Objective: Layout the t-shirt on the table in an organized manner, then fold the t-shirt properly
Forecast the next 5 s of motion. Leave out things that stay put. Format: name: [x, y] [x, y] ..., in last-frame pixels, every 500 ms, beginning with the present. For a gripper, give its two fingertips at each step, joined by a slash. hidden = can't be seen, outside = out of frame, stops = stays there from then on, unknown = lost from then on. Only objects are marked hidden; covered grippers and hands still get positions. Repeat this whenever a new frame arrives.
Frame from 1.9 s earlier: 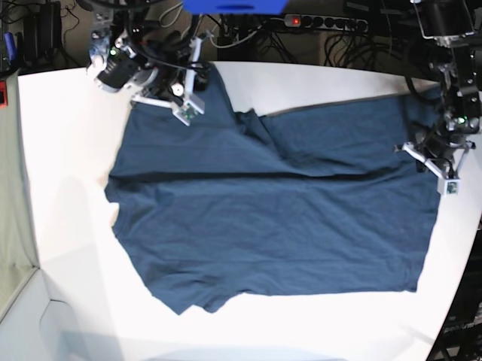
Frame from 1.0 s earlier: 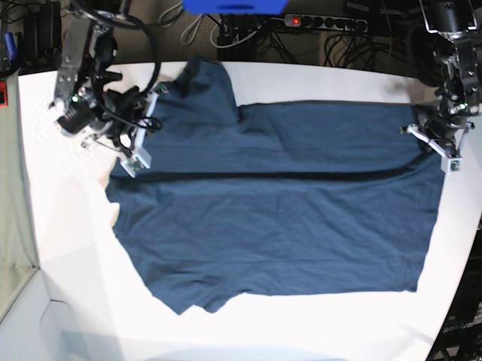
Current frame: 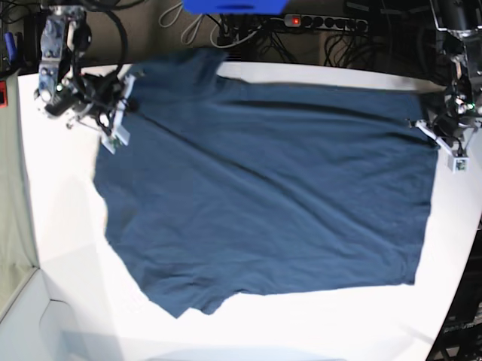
robot's left gripper: [430, 146]/[430, 146] [429, 150]/[429, 150] [428, 147]/[428, 147] [427, 144]/[427, 144] [445, 146]/[444, 146] [457, 124]/[457, 124] [469, 111]/[449, 120] [459, 104]/[439, 106] [453, 95]/[434, 98] [450, 92]/[432, 96] [438, 95]/[437, 95]
robot's right gripper: [131, 109]/[130, 110] [131, 103]/[130, 104] [131, 112]/[130, 113] [132, 105]/[131, 106] [131, 111]/[127, 114] [122, 85]/[107, 94] [126, 84]/[111, 93] [126, 84]/[110, 93] [127, 86]/[111, 94] [126, 86]/[111, 95] [130, 78]/[114, 87]

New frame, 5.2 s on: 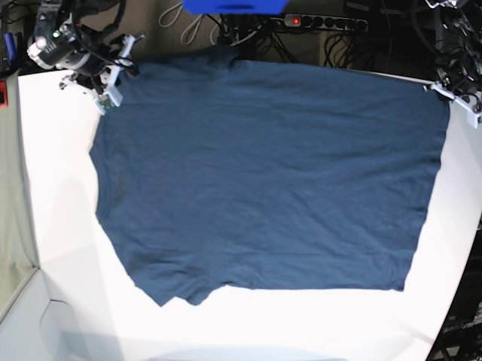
dark blue t-shirt: [260, 174] [260, 174] [260, 174] [258, 178] [251, 187] [250, 184] [250, 183] [250, 183] [250, 183] [250, 186] [251, 197]
robot's left gripper: [438, 95]/[437, 95] [438, 95]/[437, 95] [438, 95]/[437, 95] [430, 104]/[429, 105] [426, 111]/[425, 111] [425, 111]/[425, 111] [425, 109]/[424, 109] [425, 108]/[424, 109] [426, 109]/[425, 109] [439, 130]/[439, 130] [444, 147]/[443, 147]
robot's right gripper: [139, 73]/[123, 82] [141, 67]/[126, 75] [142, 81]/[133, 85] [133, 119]/[132, 119] [111, 125]/[110, 126] [93, 110]/[77, 117] [131, 76]/[115, 84] [140, 72]/[124, 79] [141, 81]/[139, 81] [124, 96]/[123, 96] [112, 132]/[110, 132]

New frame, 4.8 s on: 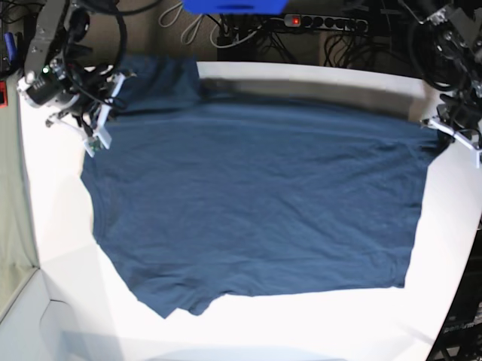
dark blue t-shirt: [250, 191] [252, 206] [254, 216] [254, 218] stops
robot's left gripper: [443, 141]/[442, 141] [445, 157]/[444, 157] [445, 184]/[444, 184] [438, 181]/[437, 181] [440, 194]/[440, 194] [435, 189]/[434, 190] [444, 186]/[425, 195] [451, 173]/[431, 181] [431, 169]/[413, 177] [421, 170]/[420, 170] [422, 167]/[421, 168]
robot's right gripper: [115, 115]/[113, 115] [110, 158]/[109, 159] [123, 178]/[122, 178] [128, 196]/[126, 197] [125, 205]/[124, 206] [129, 205]/[128, 206] [141, 199]/[116, 209] [139, 170]/[111, 184] [143, 154]/[116, 168] [154, 148]/[126, 162] [150, 156]/[123, 167]

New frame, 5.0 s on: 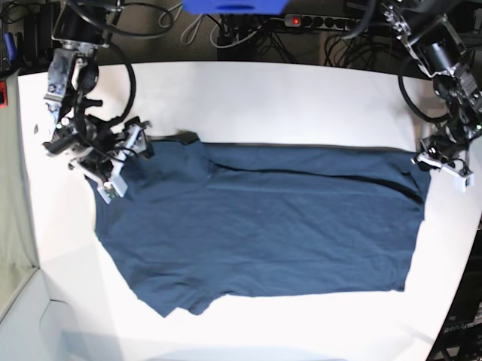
robot's left gripper: [422, 167]/[421, 168] [422, 167]/[421, 168] [422, 167]/[421, 168] [422, 167]/[421, 168] [422, 167]/[421, 168] [422, 167]/[421, 168] [422, 167]/[421, 167] [422, 167]/[421, 168] [426, 166]/[424, 166] [429, 156]/[428, 157] [442, 164]/[441, 164]
robot's right gripper: [150, 156]/[123, 167] [142, 171]/[116, 182] [144, 168]/[119, 178] [136, 184]/[129, 187] [130, 215]/[129, 215] [139, 218]/[136, 219] [113, 187]/[88, 194] [116, 162]/[92, 170] [106, 156]/[104, 156] [98, 150]/[96, 150] [93, 152]/[91, 153]

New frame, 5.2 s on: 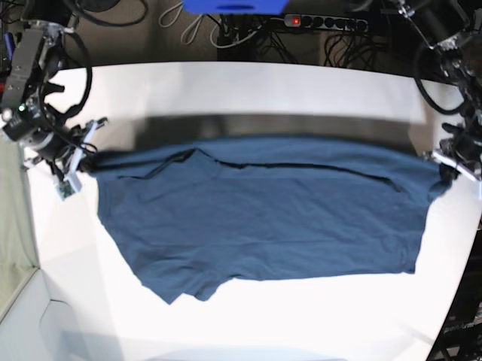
dark blue t-shirt: [258, 211] [257, 225] [260, 203] [263, 181] [263, 166] [262, 162] stops
robot's left gripper: [445, 179]/[443, 179] [447, 205]/[446, 205] [456, 168]/[455, 168] [442, 126]/[440, 126] [432, 108]/[431, 108] [434, 98]/[429, 99] [456, 104]/[430, 108] outside/[463, 171] [455, 198]/[430, 208] [451, 202]/[428, 213] [450, 222]/[428, 235]
robot's right gripper: [90, 168]/[89, 169] [79, 195]/[78, 196] [88, 155]/[86, 155] [104, 102]/[102, 103] [103, 86]/[102, 87] [103, 80]/[97, 83] [74, 86]/[51, 94] [92, 193]/[68, 203] [132, 244]/[113, 247] [138, 230]/[120, 234] [133, 225]/[132, 225]

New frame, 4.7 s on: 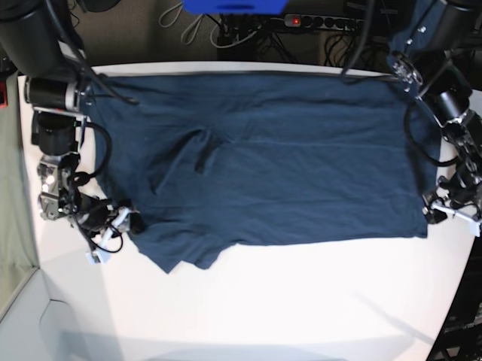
dark blue t-shirt: [262, 162] [262, 162] [262, 162] [262, 162] [257, 159] [255, 151] [254, 140] [257, 131] [258, 125] [260, 119] [260, 115]
robot's left gripper: [452, 209]/[429, 221] [435, 217]/[412, 226] [429, 218]/[407, 228] [423, 216]/[422, 217] [426, 233]/[425, 233] [425, 219]/[424, 219] [426, 211]/[424, 211] [449, 189]/[448, 190] [444, 164]/[443, 165] [448, 154]/[447, 154] [435, 130]/[434, 131]
robot's right gripper: [141, 227]/[123, 231] [134, 222]/[132, 223] [134, 221]/[132, 221] [134, 222]/[133, 222] [123, 221]/[122, 221] [104, 219]/[103, 219] [102, 196]/[101, 197] [104, 168]/[102, 169] [108, 138]/[106, 139] [109, 131]/[107, 131] [110, 123]/[108, 124]

